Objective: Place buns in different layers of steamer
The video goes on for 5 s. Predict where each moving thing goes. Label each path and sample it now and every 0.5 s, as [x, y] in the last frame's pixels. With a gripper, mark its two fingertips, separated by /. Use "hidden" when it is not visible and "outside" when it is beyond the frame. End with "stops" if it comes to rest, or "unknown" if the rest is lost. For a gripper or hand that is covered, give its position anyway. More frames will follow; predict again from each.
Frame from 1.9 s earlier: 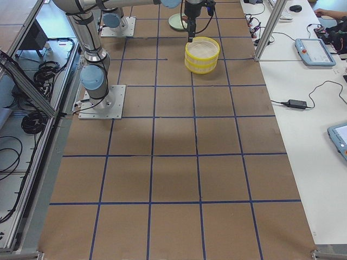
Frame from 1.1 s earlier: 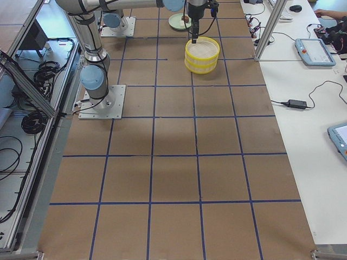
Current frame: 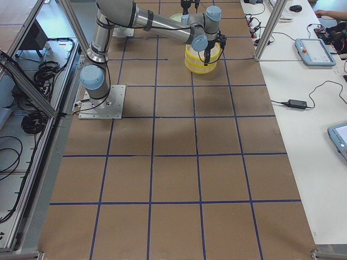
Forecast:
yellow steamer tier: [202, 52] [202, 52] [201, 52] [203, 54] [204, 64] [204, 78] [203, 79] [203, 79] [203, 79] [203, 79] [204, 69]
white bun: hidden hidden hidden hidden hidden [184, 20] [186, 12] [193, 18] hidden hidden hidden
left gripper: [184, 15]/[188, 15] [183, 18]/[188, 18] [183, 21]/[188, 21] [183, 22]/[188, 22] [183, 22]/[187, 21] [184, 20]/[187, 19] [187, 12]/[188, 10] [193, 19]/[193, 16] [197, 30]/[197, 27] [201, 42]/[202, 39] [199, 33]/[201, 31]
right gripper: [205, 66]/[207, 62] [204, 64]/[205, 61] [202, 62]/[203, 59] [204, 65]/[204, 62] [206, 75]/[206, 73] [208, 89]/[208, 87] [208, 90]/[208, 88] [207, 90]/[208, 88] [207, 90]/[208, 88] [207, 89]/[208, 87] [207, 80]/[207, 78]

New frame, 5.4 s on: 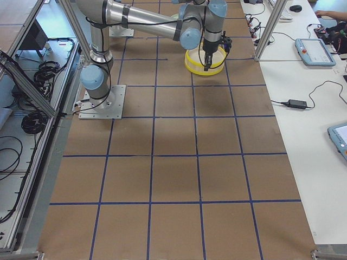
yellow steamer tier: [205, 60] [204, 57] [203, 54] stops
left gripper: [197, 23]/[200, 22] [193, 20]/[196, 19] [189, 17]/[192, 17] [185, 16]/[189, 16] [186, 13]/[190, 13] [188, 10]/[192, 10] [192, 11]/[196, 11] [193, 11]/[197, 11] [194, 12]/[197, 12] [194, 13]/[198, 13] [196, 20]/[201, 20]
right gripper: [206, 71]/[207, 69] [203, 67]/[204, 65] [201, 63]/[201, 61] [199, 60]/[200, 57] [199, 60]/[200, 58] stops

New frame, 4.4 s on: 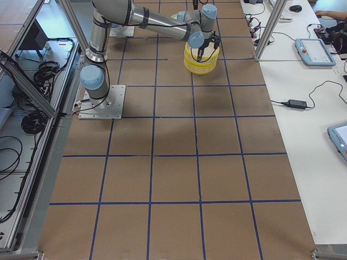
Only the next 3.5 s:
brown bun: hidden hidden hidden [202, 41] [200, 41] [204, 43] [209, 47] [212, 49]
left gripper: [194, 12]/[197, 12] [196, 19]/[200, 19] [198, 27]/[203, 27] [200, 39]/[205, 38] [199, 40]/[205, 39] outside outside outside
right gripper: [198, 62]/[199, 59] [201, 62]/[201, 58] [202, 61]/[203, 57] [191, 42]/[191, 38] [188, 40]/[188, 36] stops

